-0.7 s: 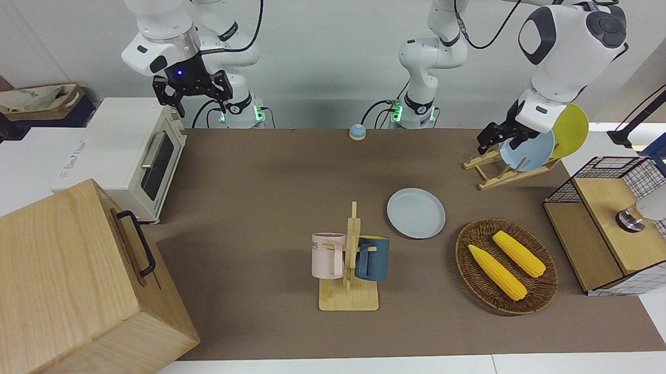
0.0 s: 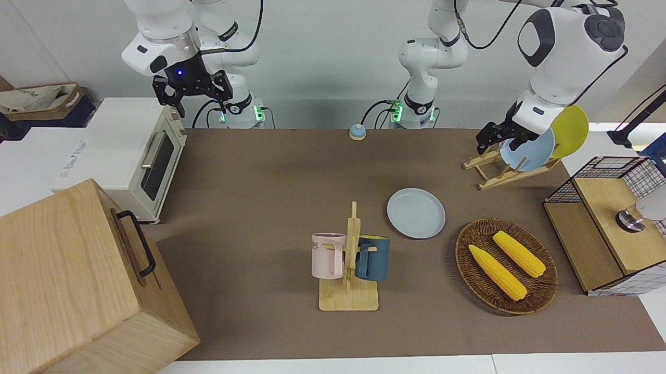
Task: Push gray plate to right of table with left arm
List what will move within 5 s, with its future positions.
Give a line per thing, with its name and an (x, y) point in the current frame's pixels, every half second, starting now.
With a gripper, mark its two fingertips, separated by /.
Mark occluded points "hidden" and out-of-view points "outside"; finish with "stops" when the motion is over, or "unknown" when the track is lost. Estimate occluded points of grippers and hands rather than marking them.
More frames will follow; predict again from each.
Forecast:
right gripper: (480, 153)/(512, 146) (471, 169)/(500, 163) (462, 185)/(489, 180) (450, 199)/(473, 195) (443, 207)/(461, 202) (443, 209)/(454, 206) (442, 211)/(447, 209) stops

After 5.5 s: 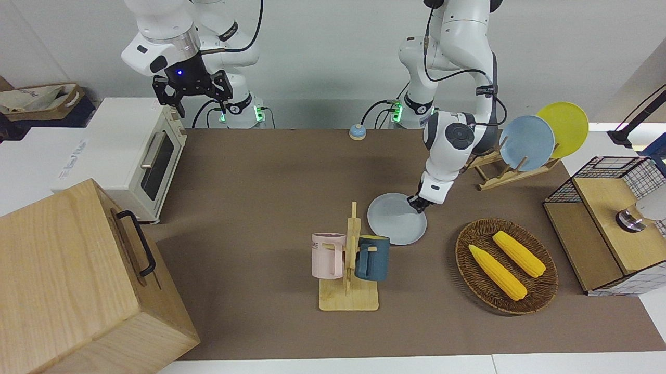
gray plate: (396, 219) (369, 213) (341, 205) (316, 194) (300, 187) stops
right gripper: (418, 212)/(421, 210) (390, 205)/(393, 203) (362, 197)/(365, 195) (336, 186)/(339, 184) (320, 179)/(324, 177) (313, 179)/(325, 174) (310, 175)/(335, 166) (328, 161)/(358, 151) (386, 147)/(418, 138) (453, 135)/(488, 130) (472, 127)/(509, 125)

